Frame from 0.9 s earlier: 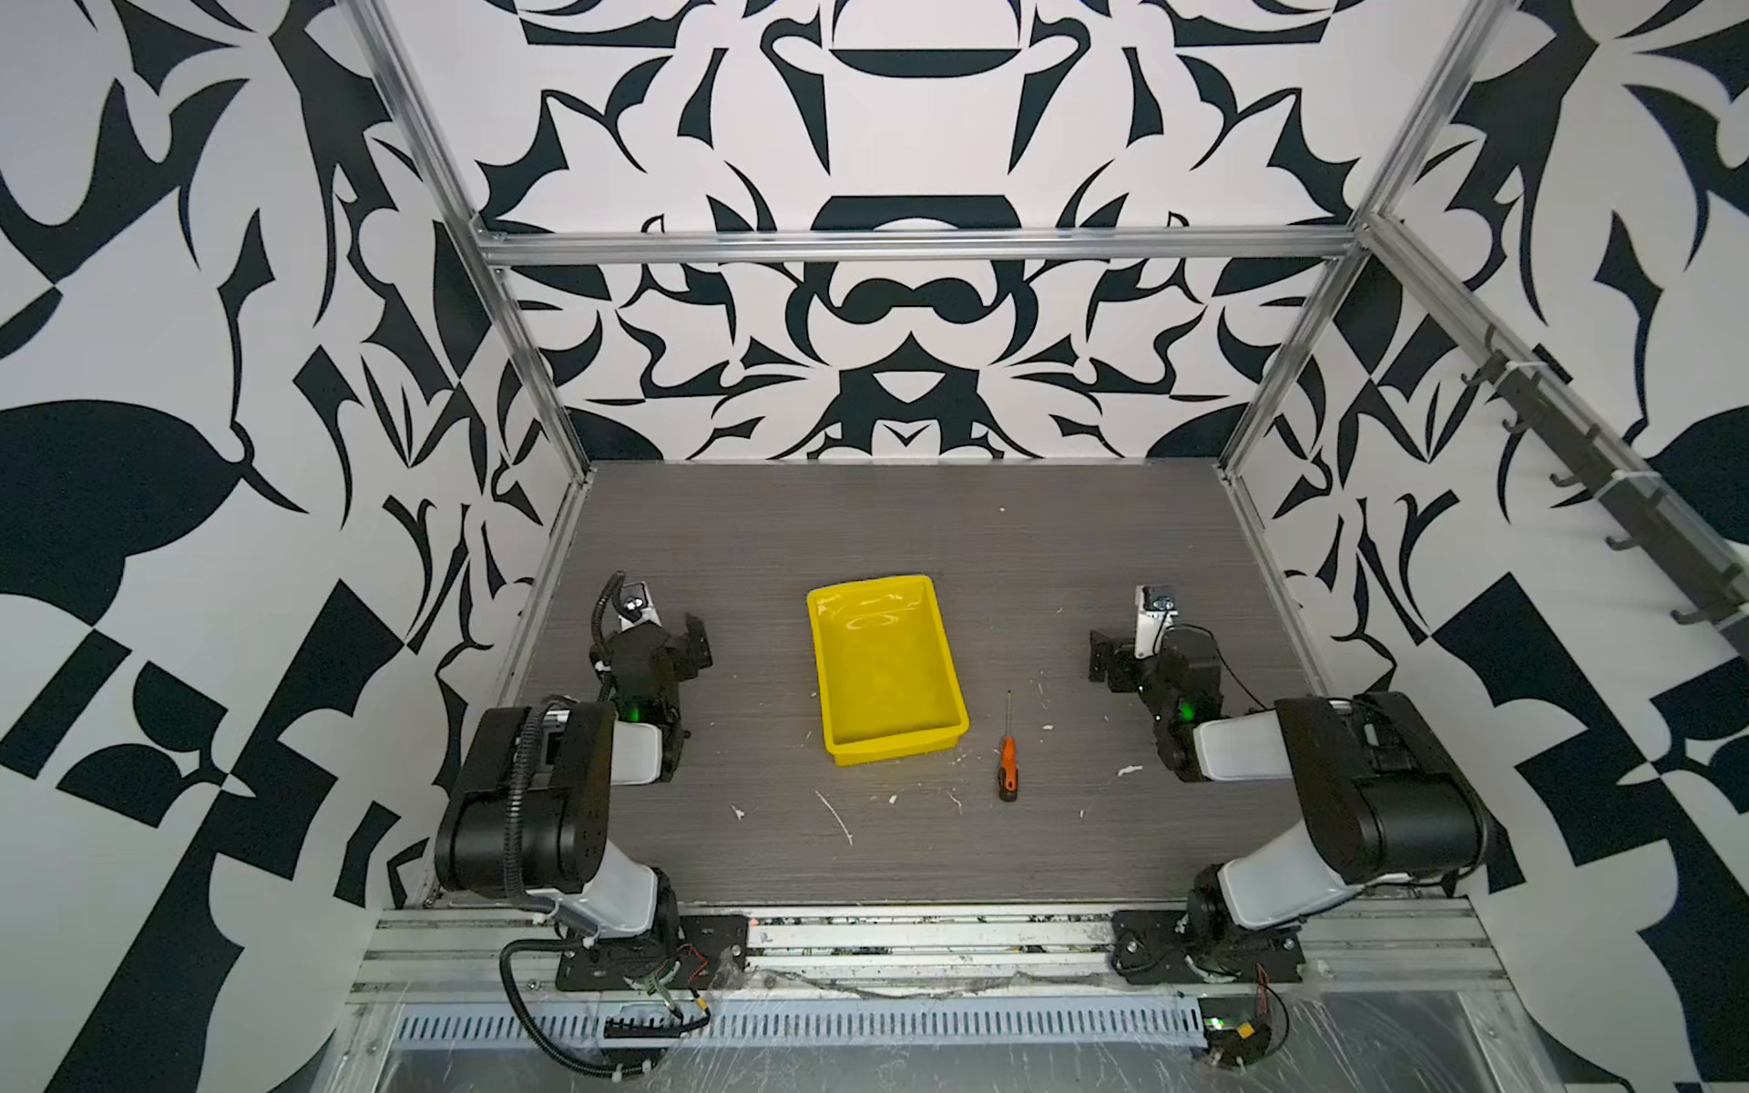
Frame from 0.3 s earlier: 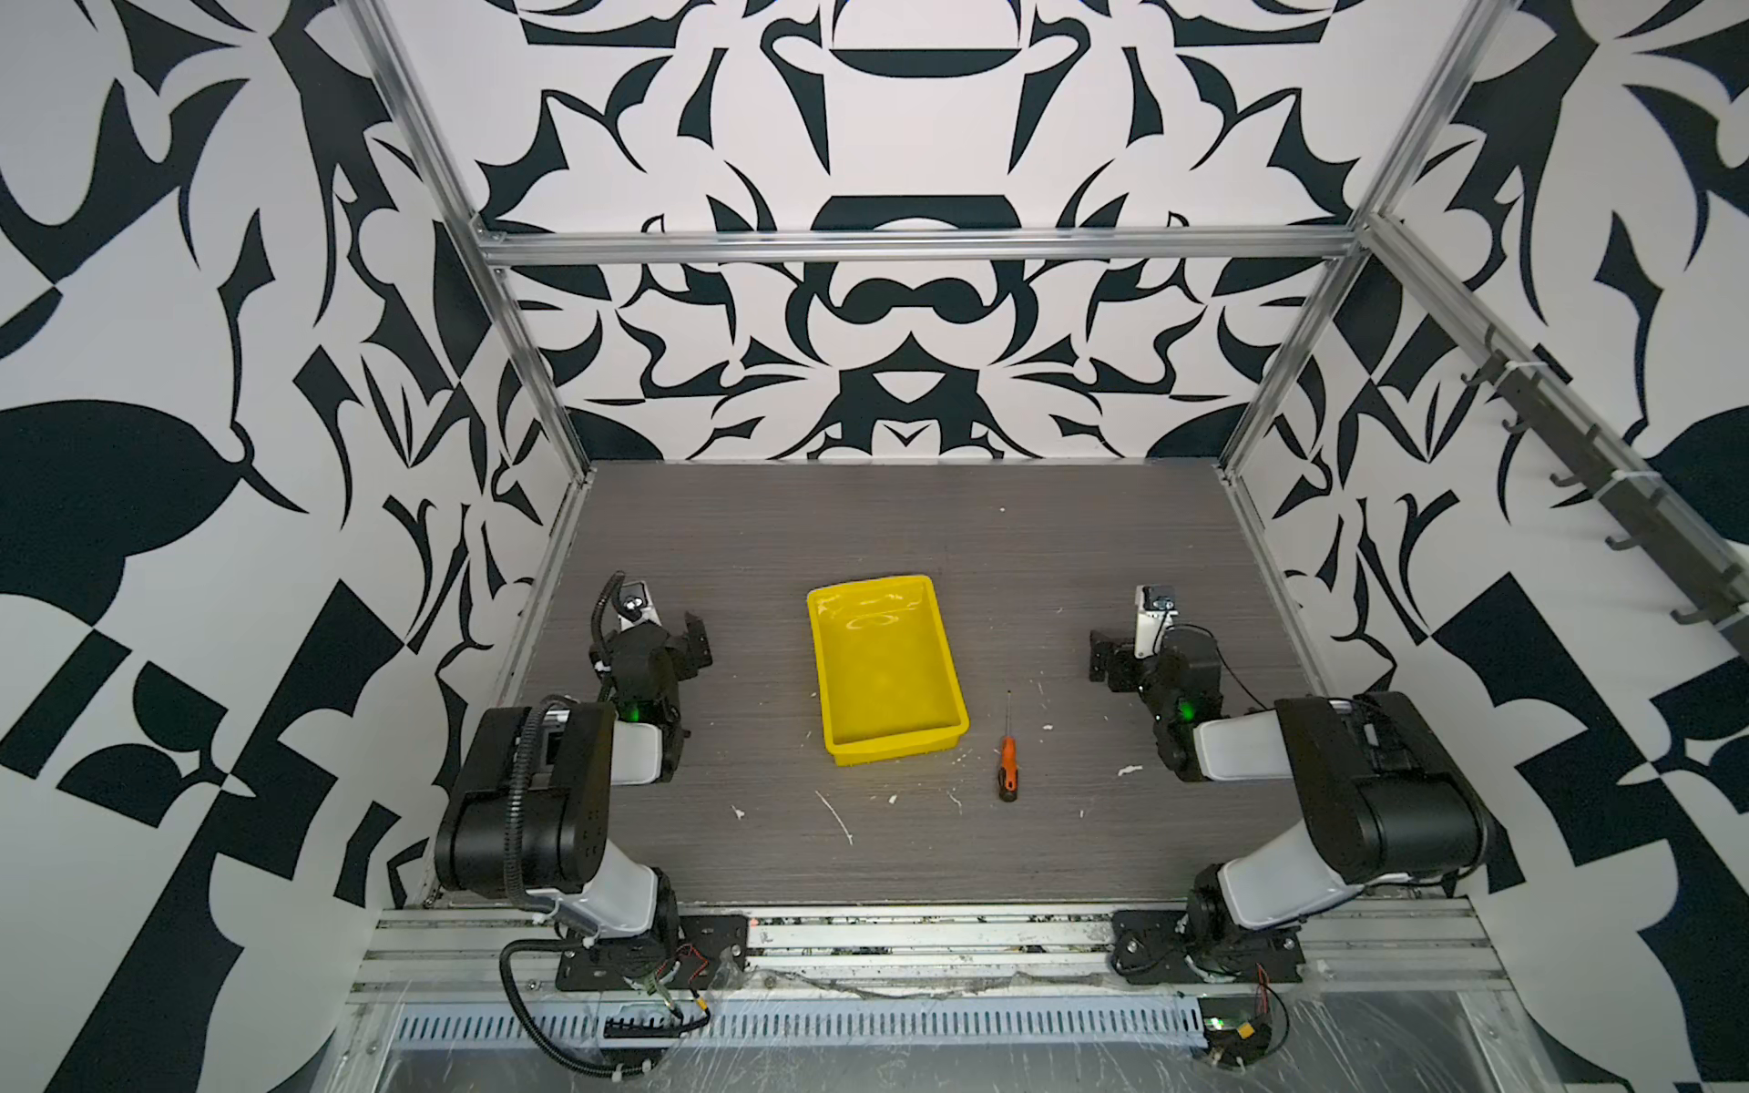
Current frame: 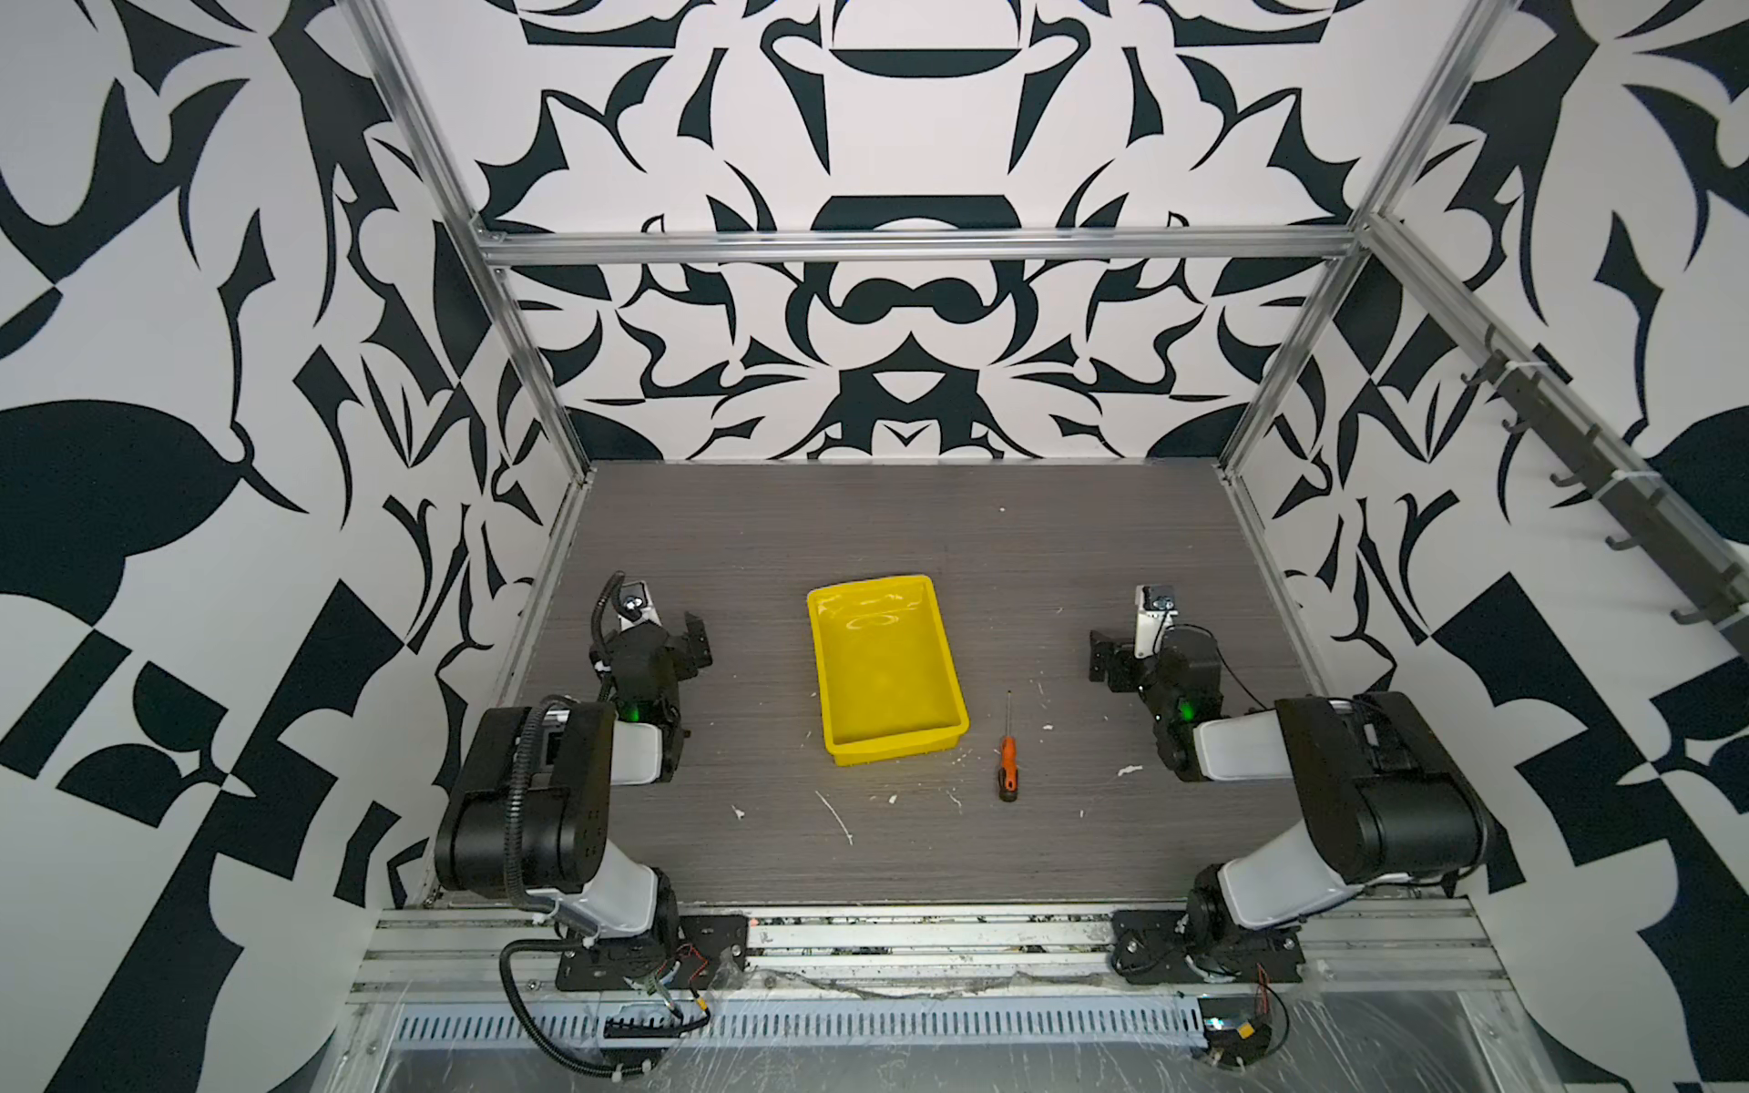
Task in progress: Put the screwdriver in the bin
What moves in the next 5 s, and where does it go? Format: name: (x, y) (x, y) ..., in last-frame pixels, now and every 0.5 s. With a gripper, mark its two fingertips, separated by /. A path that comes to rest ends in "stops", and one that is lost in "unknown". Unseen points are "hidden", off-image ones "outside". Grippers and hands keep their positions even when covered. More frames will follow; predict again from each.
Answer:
orange and black screwdriver: (1008, 760) (1008, 760) (1008, 760) (1008, 760) (1008, 760) (1008, 760) (1019, 762) hidden (883, 664) (886, 675) (888, 678)
right gripper: (1096, 634)/(1178, 631) (1112, 609)/(1194, 612) (1107, 623)/(1189, 620) (1061, 685)/(1122, 677) (1002, 753)/(1051, 742) (991, 772)/(1027, 766) (1007, 775)/(1031, 772) (967, 697)/(987, 690) (901, 669)/(920, 661) (879, 676)/(900, 666) (920, 677)/(967, 660)

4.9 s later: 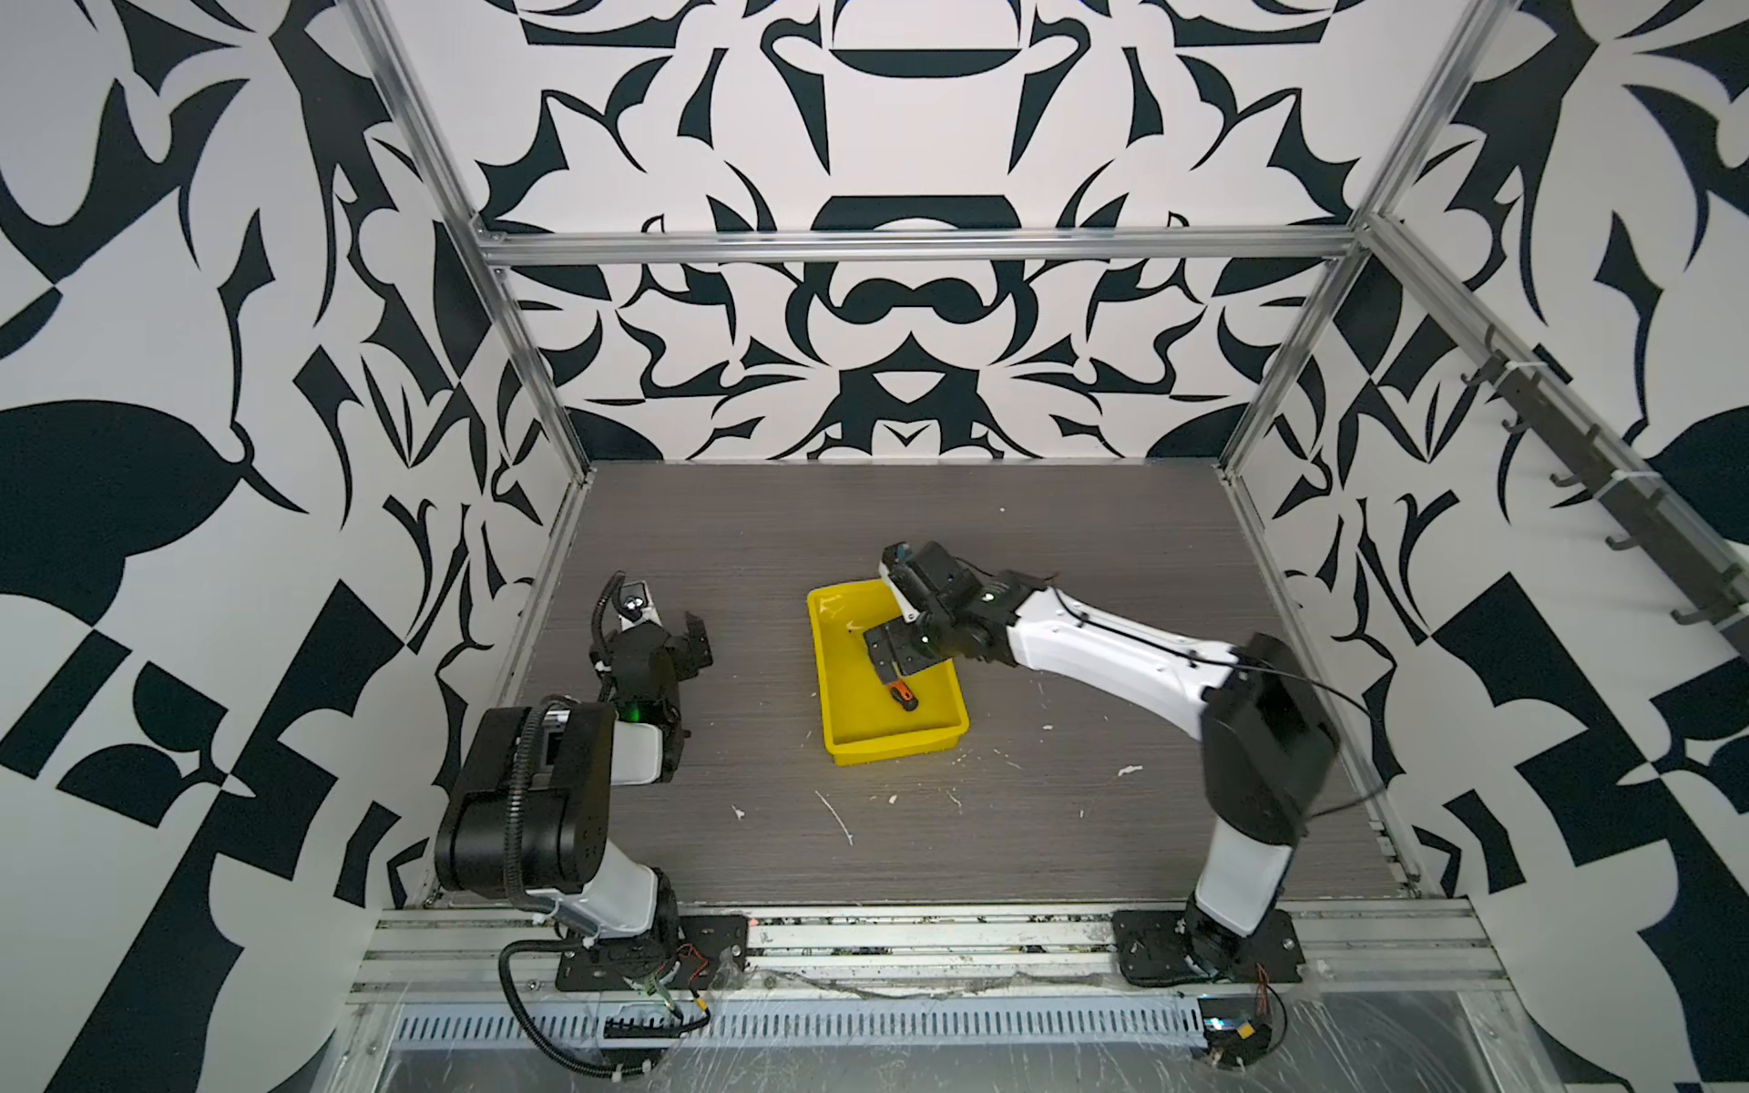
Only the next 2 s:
right gripper: (883, 678)/(921, 659) (1020, 674)/(1091, 665) (1106, 667)/(1196, 664) (1094, 647)/(1179, 644) (1107, 616)/(1192, 622)

